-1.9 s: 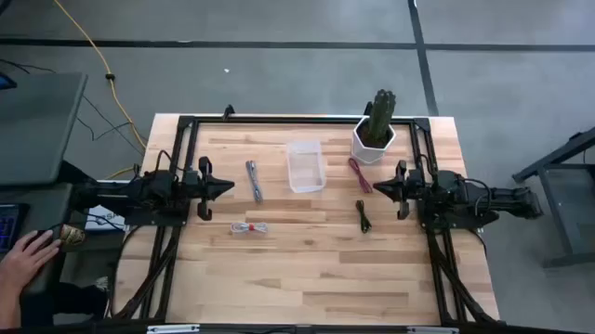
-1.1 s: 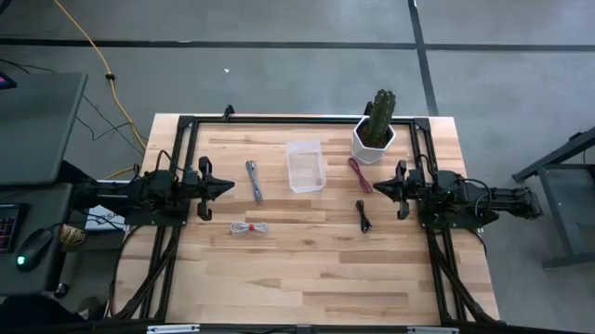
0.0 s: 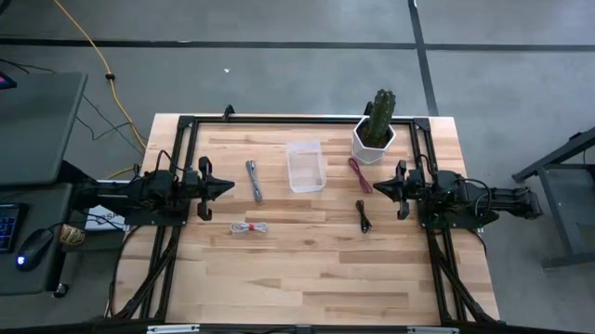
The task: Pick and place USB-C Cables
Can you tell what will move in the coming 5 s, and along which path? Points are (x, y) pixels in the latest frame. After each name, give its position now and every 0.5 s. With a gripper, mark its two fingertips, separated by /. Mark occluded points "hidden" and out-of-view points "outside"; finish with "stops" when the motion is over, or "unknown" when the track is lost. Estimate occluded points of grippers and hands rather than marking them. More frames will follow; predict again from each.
robot's right gripper: (373, 186)/(373, 186) (373, 186)/(373, 186) (373, 186)/(373, 186) (373, 186)/(373, 186) (373, 185)/(373, 185) (397, 163)/(396, 159) (365, 171)/(367, 157) (373, 204)/(381, 194) (365, 209)/(376, 200) (360, 213)/(371, 204) (359, 216)/(370, 207)

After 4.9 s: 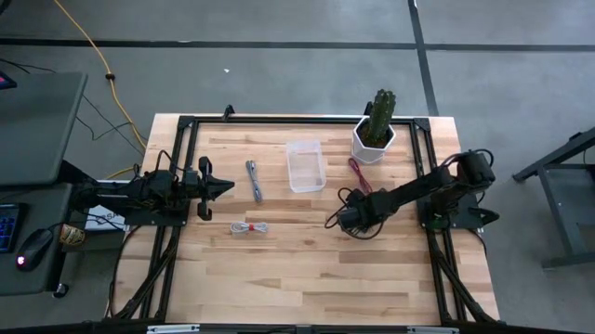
black coiled cable: (363, 216) (363, 216) (363, 216) (363, 216) (363, 216) (364, 216) (366, 216) (349, 212) (321, 202) (312, 190) (315, 183)
robot's right gripper: (359, 216)/(369, 207) (359, 218)/(367, 210) (356, 222)/(363, 214) (360, 217)/(368, 211) (359, 217)/(367, 211) (362, 215)/(364, 213) (363, 215)/(363, 214) (350, 210)/(350, 209) (313, 204)/(314, 203) (310, 187)/(310, 187) (311, 183)/(311, 182)

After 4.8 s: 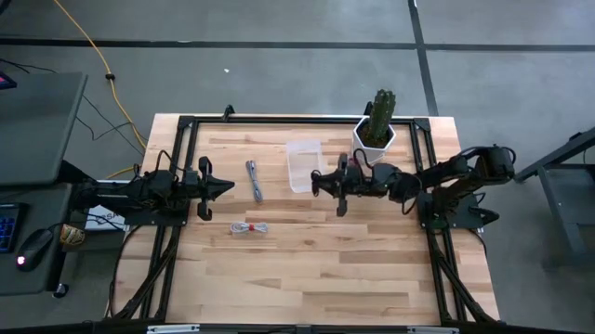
black coiled cable: (315, 183) hidden hidden hidden (307, 165) stops
robot's right gripper: (311, 183)/(311, 182) (311, 183)/(311, 183) (308, 170)/(308, 169) (299, 149)/(300, 148) (302, 161)/(302, 161) (304, 165)/(305, 164) (303, 166)/(305, 163) (302, 168)/(307, 161) (303, 163)/(311, 151) (322, 167)/(329, 153) (340, 176)/(346, 163)

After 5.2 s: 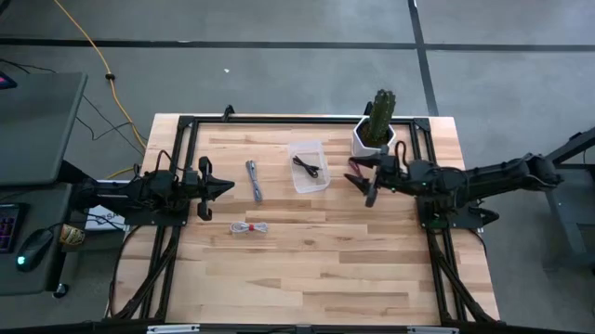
robot's left gripper: (234, 185)/(234, 185) (234, 185)/(234, 185) (234, 184)/(234, 184) (232, 182)/(232, 182) (246, 175)/(247, 180) (241, 168)/(247, 172) (256, 177)/(262, 180) (251, 175)/(257, 178) (249, 176)/(257, 179) (244, 179)/(251, 182) (241, 179)/(246, 181)

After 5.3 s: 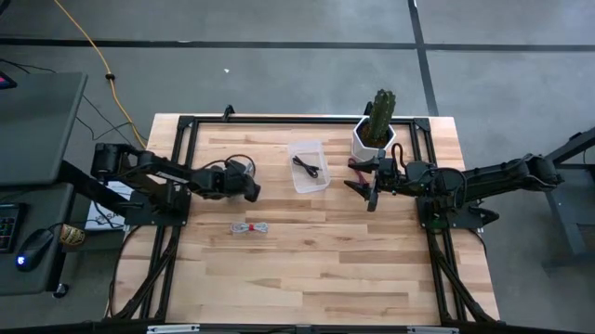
grey coiled cable: (243, 182) (261, 181) (266, 191) (250, 184) (246, 183) (258, 176) (295, 163) (308, 160) (309, 165) (305, 169) (303, 171)
robot's left gripper: (244, 181)/(245, 182) (265, 178)/(265, 178) (273, 192)/(273, 192) (253, 182)/(253, 182) (250, 185)/(250, 185) (256, 180)/(256, 180) (303, 155)/(303, 155) (314, 161)/(314, 161) (312, 161)/(312, 161) (307, 167)/(307, 167) (306, 168)/(306, 168)

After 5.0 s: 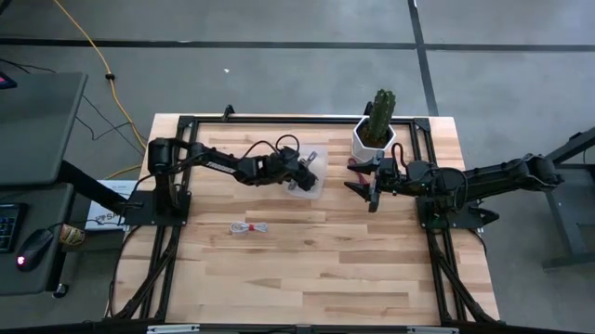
robot's left gripper: (306, 168)/(306, 168) (311, 171)/(311, 171) (310, 171)/(311, 172) (309, 170)/(312, 172) (316, 161)/(318, 163) (282, 167)/(283, 171) (256, 194)/(256, 198) (257, 191)/(257, 195) (257, 192)/(257, 196) (258, 199)/(258, 206) (262, 200)/(260, 215)

